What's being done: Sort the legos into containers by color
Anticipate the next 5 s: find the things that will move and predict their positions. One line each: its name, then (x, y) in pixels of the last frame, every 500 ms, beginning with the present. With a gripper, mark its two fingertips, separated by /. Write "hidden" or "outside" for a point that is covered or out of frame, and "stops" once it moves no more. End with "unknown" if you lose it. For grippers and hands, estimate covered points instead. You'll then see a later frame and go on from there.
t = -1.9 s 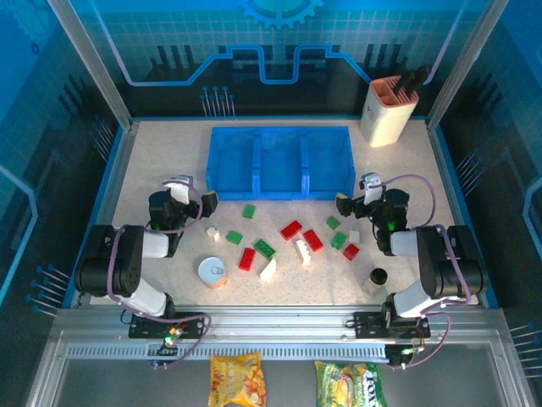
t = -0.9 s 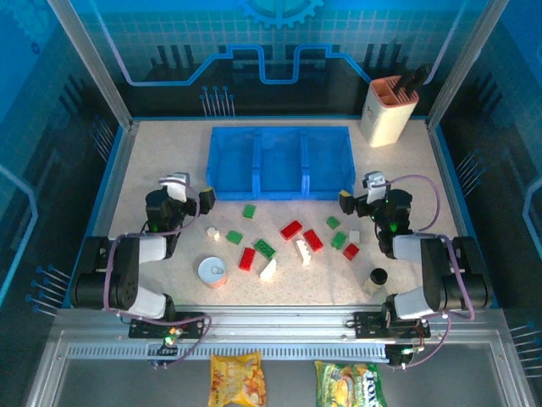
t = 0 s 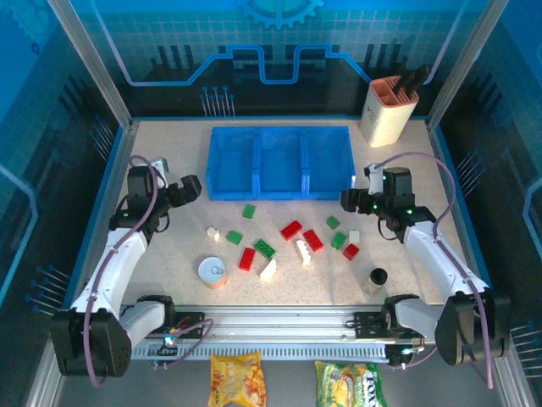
small red lego brick: (351, 252) (351, 252) (351, 252) (351, 252) (351, 252) (353, 254) (357, 245) (342, 198) (329, 176) (328, 173) (326, 170)
robot's right gripper: (345, 195)/(368, 194) (355, 224)/(376, 232) (351, 241)/(367, 251) (347, 244)/(362, 254) (347, 248)/(359, 257) (349, 250)/(358, 256) (354, 242)/(363, 246) (339, 199)/(348, 199) (325, 177)/(334, 177) (322, 170)/(330, 170) (320, 170)/(329, 170)

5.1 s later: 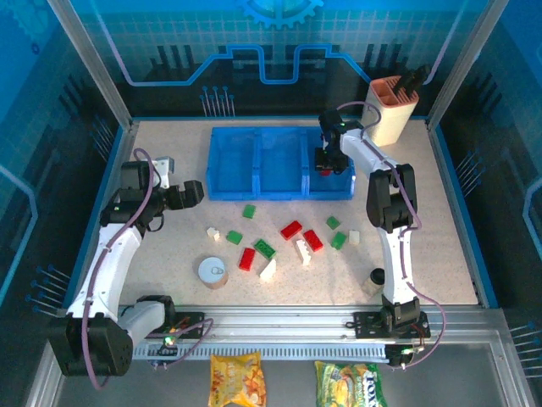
small white lego brick: (213, 233) (213, 233) (213, 233) (213, 233) (213, 233) (213, 233) (213, 233) (213, 233) (214, 233) hidden (234, 176)
robot's left gripper: (171, 192)/(199, 189) (171, 192)/(199, 189) (173, 196)/(200, 192) (182, 198)/(204, 195) (202, 216)/(221, 215) (203, 227)/(218, 223) (207, 234)/(219, 230) (212, 235)/(219, 233) (213, 232)/(220, 230) (222, 194)/(230, 193) (232, 176)/(239, 176)
robot's right gripper: (320, 170)/(329, 170) (319, 173)/(331, 174) (322, 165)/(336, 166) (326, 176)/(341, 176) (330, 189)/(346, 190) (331, 192)/(346, 192) (331, 192)/(346, 193) (333, 193)/(347, 194) (334, 193)/(348, 193) (337, 194)/(351, 194) (341, 198)/(356, 198)

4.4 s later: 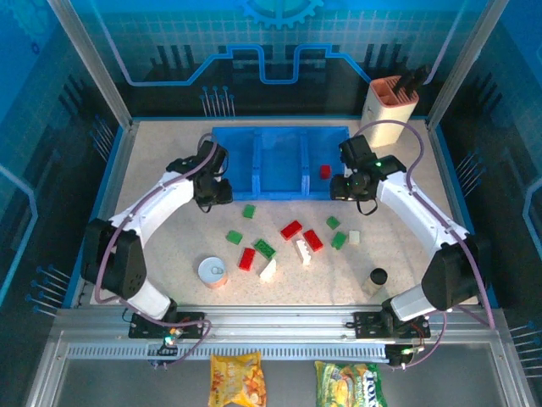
robot's left gripper: (219, 200)/(227, 199) (232, 178)/(239, 178) (233, 174)/(239, 174) (233, 177)/(241, 178) (232, 173)/(241, 173) (229, 171)/(239, 172) (215, 168)/(226, 168) (201, 186)/(214, 187) stops
robot's right gripper: (336, 193)/(351, 193) (340, 196)/(355, 197) (343, 200)/(357, 200) (344, 200)/(359, 200) (344, 200)/(359, 200) (344, 202)/(359, 201) (342, 214)/(357, 214) (342, 226)/(358, 232) (330, 230)/(347, 239) (332, 240)/(345, 246) (335, 241)/(345, 246)

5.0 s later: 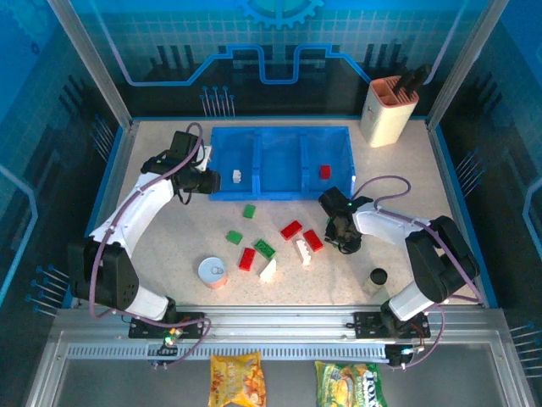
small green lego brick: (338, 240) hidden hidden hidden hidden hidden hidden hidden (280, 173) stops
robot's left gripper: (203, 183)/(215, 184) (203, 183)/(215, 184) (203, 183)/(215, 184) (203, 183)/(215, 184) (203, 183)/(215, 184) (203, 183)/(215, 184) (203, 183)/(215, 184) (203, 183)/(215, 184) (203, 183)/(216, 184) (220, 191)/(233, 193) (236, 215)/(249, 218)
robot's right gripper: (335, 241)/(345, 246) (334, 232)/(344, 235) (310, 203)/(321, 204) (286, 183)/(297, 183) (275, 173)/(284, 173) (276, 175)/(286, 175) (274, 176)/(286, 176) (273, 171)/(287, 171) (281, 166)/(297, 166) (301, 180)/(317, 181) (317, 186)/(332, 187)

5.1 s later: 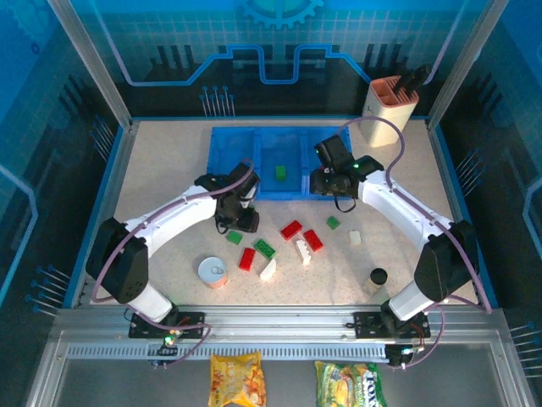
long red lego brick: (246, 259) (246, 259) (246, 259) (249, 254) (263, 234) (272, 230) (281, 226) (291, 220) (304, 204) (316, 188) (322, 177)
robot's left gripper: (237, 225)/(251, 228) (235, 259)/(252, 262) (239, 264)/(252, 267) (241, 260)/(250, 262) (258, 237)/(266, 242) (275, 229)/(282, 235) (282, 223)/(289, 229) (286, 223)/(293, 230) (285, 222)/(294, 231) (274, 214)/(287, 224) (257, 222)/(272, 228)
robot's right gripper: (317, 185)/(333, 186) (318, 188)/(333, 189) (318, 188)/(333, 189) (316, 190)/(331, 191) (304, 197)/(317, 200) (293, 212)/(304, 217) (290, 216)/(299, 221) (290, 216)/(297, 220) (293, 217)/(298, 219) (312, 195)/(317, 196) (323, 166)/(328, 167)

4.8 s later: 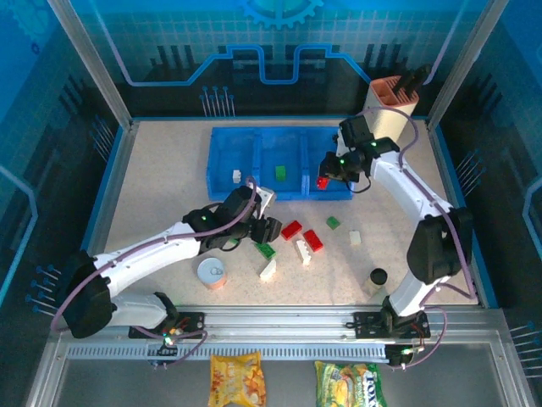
long red lego brick: (324, 178) (320, 176) (316, 173) (315, 170) stops
robot's left gripper: (263, 219)/(278, 226) (256, 223)/(271, 228) (254, 225)/(270, 229) (254, 225)/(270, 230) (253, 228)/(269, 233) (253, 235)/(269, 238) (255, 245)/(274, 246) (255, 253)/(277, 249) (261, 252)/(275, 250) (264, 252)/(273, 250) (263, 248)/(272, 247)
robot's right gripper: (323, 174)/(328, 176) (316, 166)/(321, 167) (312, 170)/(318, 171) (311, 167)/(320, 169) (313, 157)/(323, 159) (322, 168)/(332, 169) (329, 182)/(340, 183) (335, 183)/(345, 185) stops

